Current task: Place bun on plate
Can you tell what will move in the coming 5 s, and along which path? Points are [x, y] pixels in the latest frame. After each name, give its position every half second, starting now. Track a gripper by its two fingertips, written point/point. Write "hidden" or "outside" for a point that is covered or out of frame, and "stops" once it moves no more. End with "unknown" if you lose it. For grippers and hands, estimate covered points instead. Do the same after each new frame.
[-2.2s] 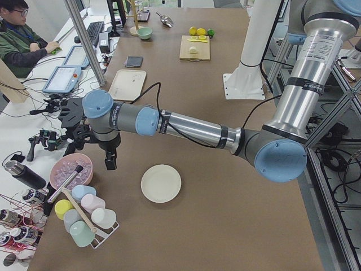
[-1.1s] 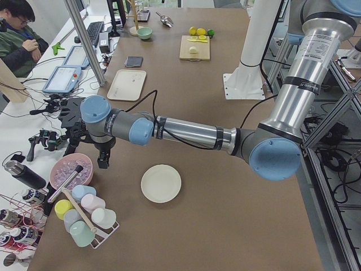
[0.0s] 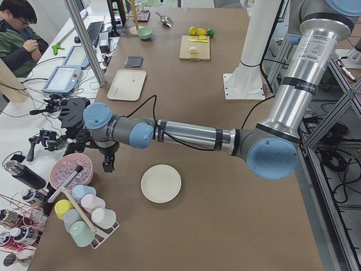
round cream plate: [161, 183] [161, 183] [161, 183] [161, 183] [161, 183] [161, 183] [161, 183] [161, 183] [161, 183] [158, 176] [151, 157]
robot's left gripper: [112, 169]/[115, 150] [112, 169]/[116, 150] [112, 168]/[115, 149] [111, 166]/[115, 147] [119, 173]/[124, 155] [131, 198]/[138, 180] [141, 213]/[148, 195] [147, 210]/[155, 194] [152, 208]/[159, 194] [155, 209]/[161, 196] [154, 197]/[155, 195]

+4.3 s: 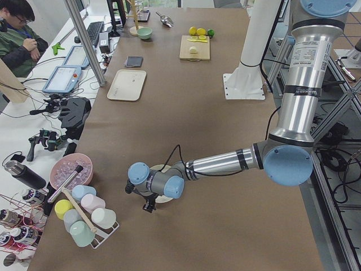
round cream plate: [161, 183] [154, 165] [147, 146] [140, 127] [152, 111] [165, 96] [177, 80] stops
robot's left gripper: [154, 209]/[160, 196] [156, 202]/[157, 199] [151, 182]/[151, 181] [135, 144]/[135, 144] [141, 107]/[141, 106] [163, 90]/[163, 90] [177, 88]/[177, 86] [171, 90]/[172, 81] [159, 96]/[161, 82] [149, 106]/[153, 92] [138, 118]/[145, 104]
robot's right gripper: outside outside outside outside outside outside [167, 0]/outside [166, 2]/outside [167, 8]/[166, 4] [171, 16]/[169, 13] [176, 27]/[174, 23]

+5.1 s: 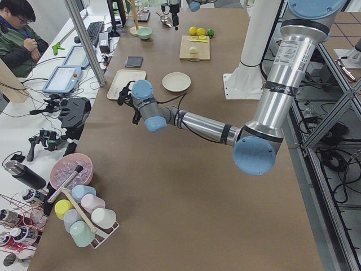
pale yellow bun: [193, 50] [193, 50] [193, 50] [193, 50] [192, 49] [191, 49] [187, 52] [180, 58] [176, 64] [177, 75] [177, 81]
robot's left gripper: [137, 121]/[143, 106] [135, 125]/[141, 110] [135, 126]/[142, 111] [134, 126]/[141, 111] [134, 127]/[140, 112] [135, 130]/[141, 115] [134, 131]/[140, 116] [133, 133]/[139, 118] [133, 132]/[139, 117] stops
robot's right gripper: [177, 29]/[175, 26] [182, 37]/[181, 33] [186, 44]/[185, 40] [190, 50]/[190, 44] [193, 52]/[192, 47] [192, 50]/[192, 49] [184, 49]/[184, 48] [176, 54]/[176, 54] [173, 64]/[173, 64] [175, 75]/[174, 73] [178, 76]/[174, 72]

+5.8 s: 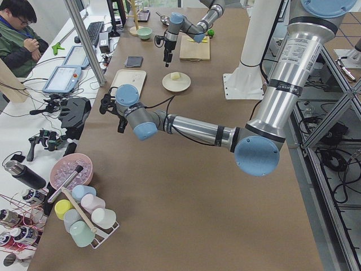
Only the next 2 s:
robot's left gripper: [122, 129]/[127, 113] [102, 141]/[109, 123] [98, 156]/[102, 137] [104, 166]/[105, 146] [108, 172]/[108, 152]
robot's right gripper: [165, 65]/[163, 60] [152, 44]/[152, 39] [155, 17]/[154, 14] [161, 4]/[160, 0] [164, 2]/outside

